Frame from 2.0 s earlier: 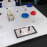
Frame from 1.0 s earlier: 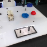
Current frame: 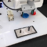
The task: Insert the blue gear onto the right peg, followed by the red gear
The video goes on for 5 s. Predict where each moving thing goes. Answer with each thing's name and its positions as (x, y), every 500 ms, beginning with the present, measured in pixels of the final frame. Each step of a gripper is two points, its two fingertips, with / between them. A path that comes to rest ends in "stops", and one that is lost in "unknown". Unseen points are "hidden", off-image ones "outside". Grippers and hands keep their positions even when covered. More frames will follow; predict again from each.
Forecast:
blue gear: (25, 15) (26, 15) (27, 15) (28, 15) (30, 13) (32, 13) (32, 17) (31, 22) (31, 25) (30, 27) (30, 25)
gripper: (23, 14)/(32, 13) (22, 16)/(31, 15) (24, 16)/(30, 15) (25, 14)/(31, 13) (26, 12)/(33, 11) (27, 13)/(35, 12) (28, 18)/(36, 16) (27, 24)/(36, 22) (25, 28)/(33, 26) (25, 28)/(34, 26) (25, 27)/(33, 25)

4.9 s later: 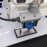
blue gear: (30, 25) (30, 26) (30, 26) (30, 27) (30, 27) stops
gripper: (25, 26)/(34, 25) (24, 27)/(33, 26) (25, 27)/(34, 25) (24, 28)/(33, 26) (25, 28)/(33, 26) (25, 27)/(34, 26) (25, 28)/(34, 26) stops

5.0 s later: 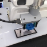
blue gear: (30, 26) (30, 27) (30, 27) (30, 29) (29, 30) (29, 30) stops
gripper: (25, 28)/(34, 26) (25, 28)/(34, 26) (25, 28)/(34, 27) (25, 30)/(33, 28) (25, 32)/(33, 30) (24, 30)/(35, 28) (24, 23)/(37, 21) (23, 17)/(35, 15) (25, 13)/(36, 11) (29, 10)/(39, 9) (33, 9)/(42, 8)

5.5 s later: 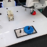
red gear: (33, 13) (33, 13) (34, 13) (35, 12) (36, 10) (37, 9) (38, 8) (38, 8) (39, 12) (38, 17) (36, 22)
gripper: (33, 13)/(41, 11) (31, 13)/(40, 12) (31, 13)/(39, 12) (33, 12)/(37, 12) (36, 9)/(39, 8) (35, 8)/(40, 7) (35, 7)/(40, 6) (35, 8)/(41, 7) (36, 11)/(42, 11) (35, 17)/(41, 16) (32, 23)/(39, 22)

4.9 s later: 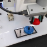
red gear: (36, 22) (33, 25) (32, 26) (32, 26) (32, 26) (31, 27) (31, 26) (31, 26) (31, 27) (32, 26) (32, 26)
gripper: (33, 22)/(39, 21) (30, 25)/(36, 24) (28, 27)/(34, 26) (28, 27)/(34, 26) (29, 26)/(35, 25) (27, 27)/(33, 26) (28, 27)/(34, 26) (28, 26)/(34, 25) (27, 27)/(33, 27) (28, 26)/(35, 25) (28, 26)/(34, 25)

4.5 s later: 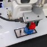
red gear: (32, 26) (32, 26) (31, 27) (31, 26) (31, 27) (31, 26) (31, 26) (31, 26) (31, 26) (31, 26) (31, 27)
gripper: (28, 26)/(35, 25) (28, 26)/(34, 25) (28, 27)/(34, 26) (27, 26)/(33, 25) (27, 27)/(33, 26) (27, 26)/(33, 25) (27, 26)/(33, 25) (27, 27)/(33, 26) (28, 27)/(34, 26) (28, 26)/(34, 25) (27, 27)/(33, 26)

